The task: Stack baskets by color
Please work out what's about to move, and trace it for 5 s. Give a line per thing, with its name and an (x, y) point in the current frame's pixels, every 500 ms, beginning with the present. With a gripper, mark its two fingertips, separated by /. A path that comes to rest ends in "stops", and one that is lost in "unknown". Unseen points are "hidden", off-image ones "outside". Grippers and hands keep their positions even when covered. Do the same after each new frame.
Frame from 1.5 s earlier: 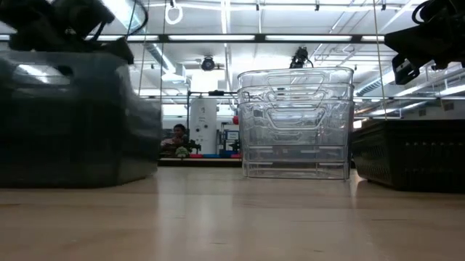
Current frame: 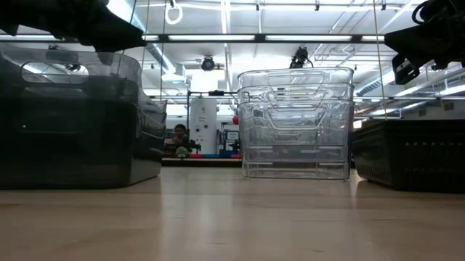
robot's left gripper: (143, 40)/(140, 33) (135, 56)/(133, 50) (129, 51)/(125, 44) (130, 63)/(126, 57) stops

